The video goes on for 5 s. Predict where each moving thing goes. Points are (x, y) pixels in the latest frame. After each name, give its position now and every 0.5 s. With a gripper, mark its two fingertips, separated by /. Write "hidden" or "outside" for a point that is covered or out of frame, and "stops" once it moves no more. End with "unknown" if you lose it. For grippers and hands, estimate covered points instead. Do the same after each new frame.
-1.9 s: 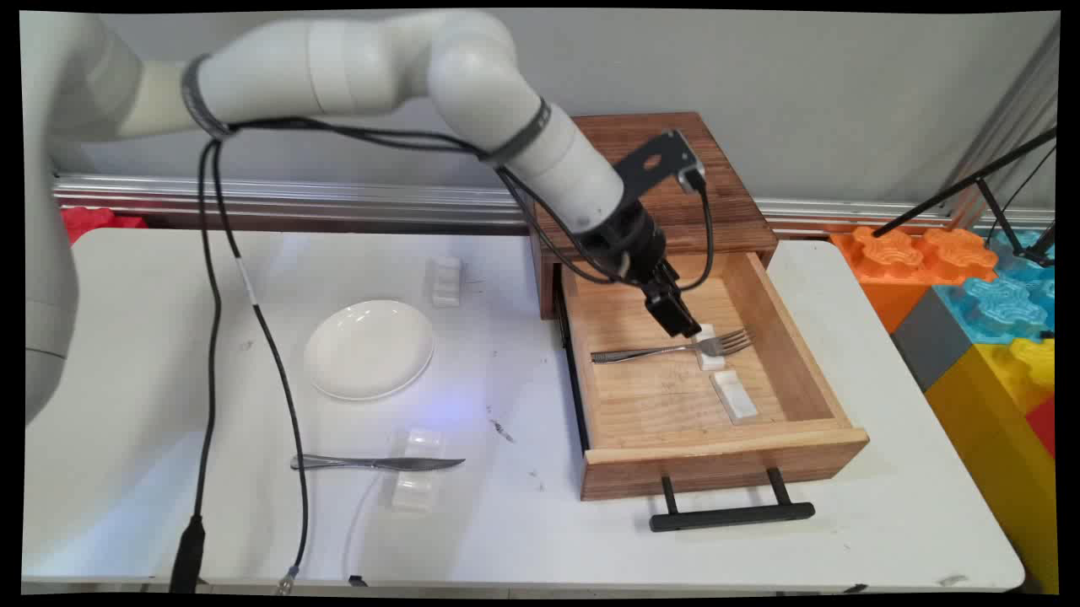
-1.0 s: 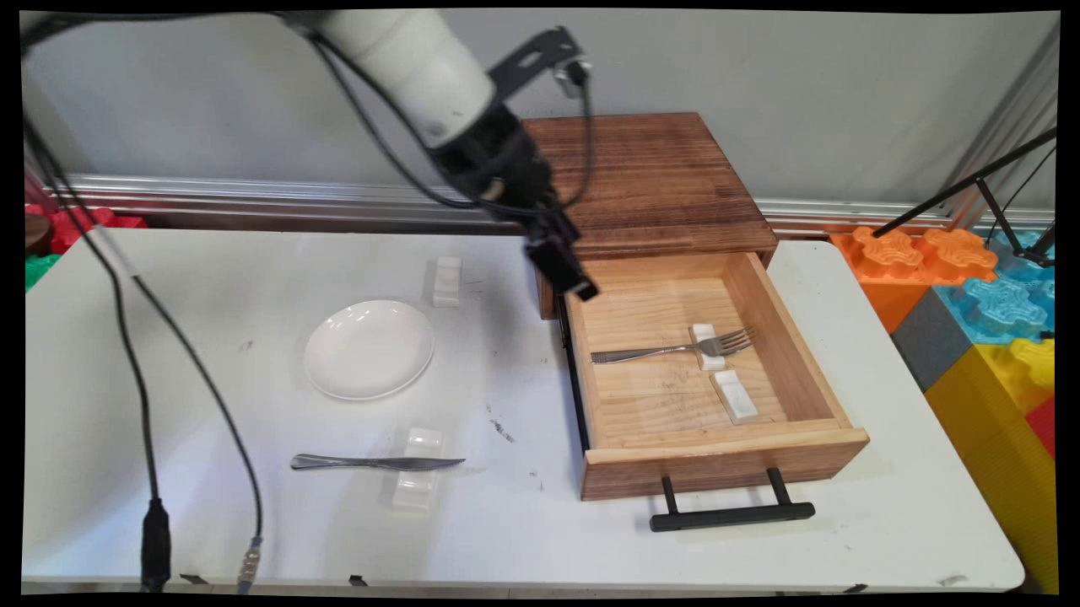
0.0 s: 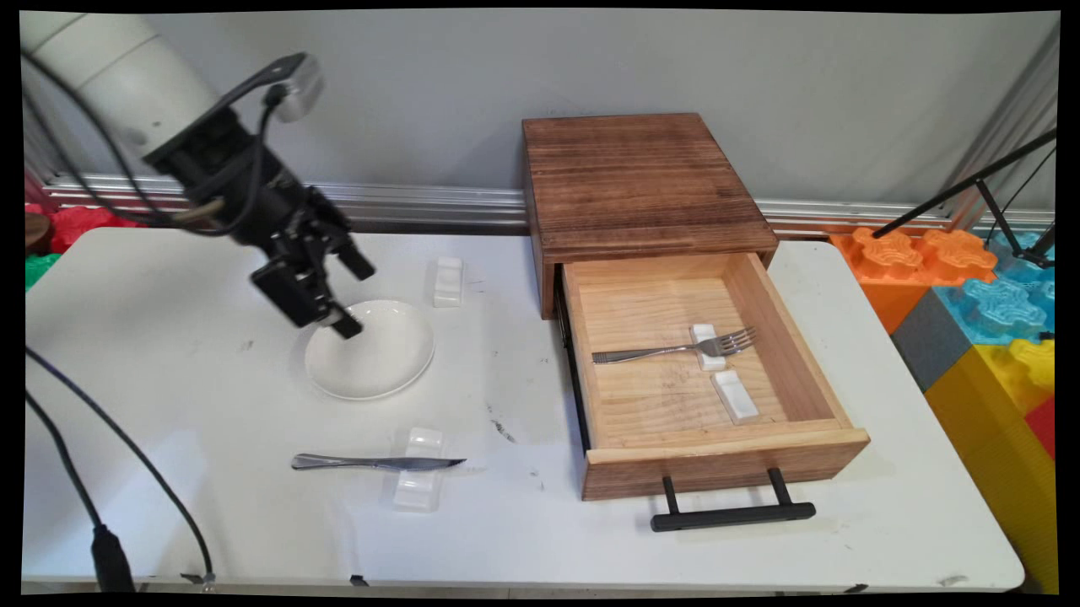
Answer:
silver table knife: (378, 462) (378, 462) (378, 462) (378, 462) (378, 462) (378, 462) (378, 462) (378, 461) (377, 459) (372, 449) (370, 423)
black two-finger gripper: (354, 332)/(370, 273) (299, 383)/(319, 320) (293, 427)/(316, 360) (307, 454)/(330, 386) (330, 470)/(353, 403) (349, 483)/(371, 416) (359, 487)/(380, 423) (371, 481)/(384, 437) (377, 467)/(382, 454) (372, 457)/(377, 443) (370, 430)/(375, 416)

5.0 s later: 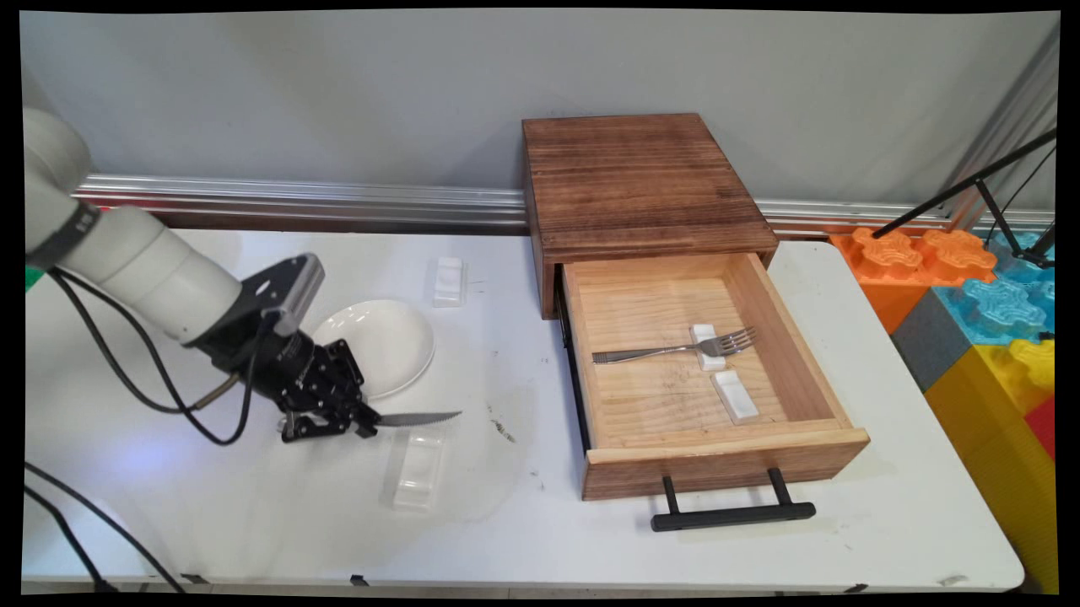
silver table knife: (370, 423) (400, 388) (460, 370) (521, 352) (580, 338) (630, 336) (669, 343) (697, 354) (705, 368) (702, 379) (698, 390)
black two-finger gripper: (370, 430)/(375, 416) (402, 399)/(406, 385) (463, 381)/(466, 367) (525, 363)/(526, 348) (586, 350)/(585, 335) (639, 349)/(634, 334) (676, 355)/(671, 339) (701, 364)/(696, 350) (710, 378)/(705, 364) (707, 388)/(702, 374) (702, 398)/(698, 385)

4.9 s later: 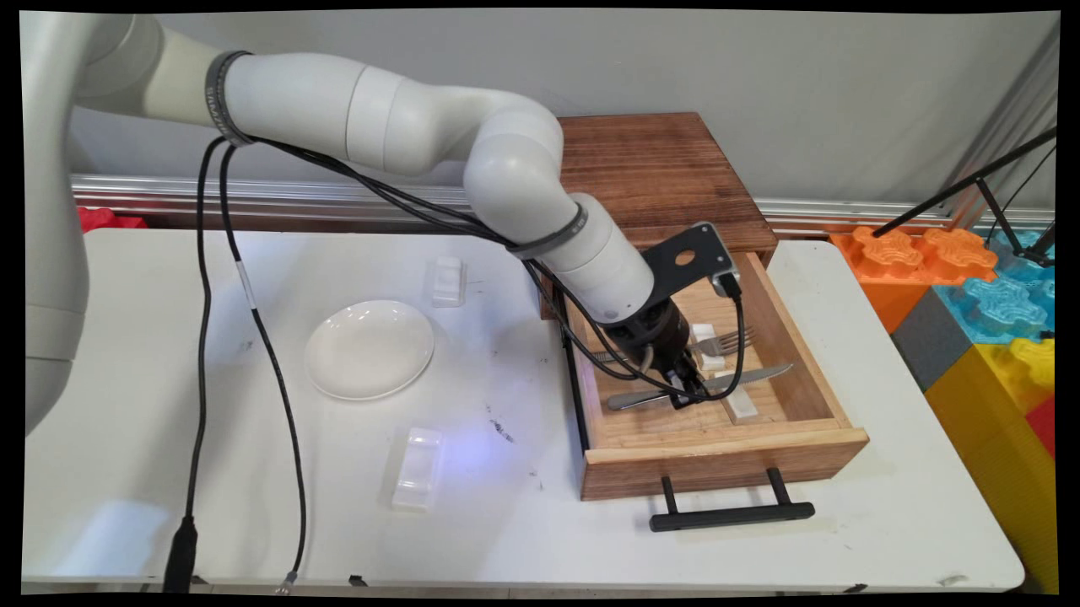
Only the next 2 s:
silver table knife: (699, 388) (696, 396) (692, 399) (688, 403) (688, 410)
black two-finger gripper: (704, 396)/(699, 383) (699, 404)/(696, 391) (696, 408)/(693, 395) (695, 416)/(689, 394) (700, 433)/(682, 374)

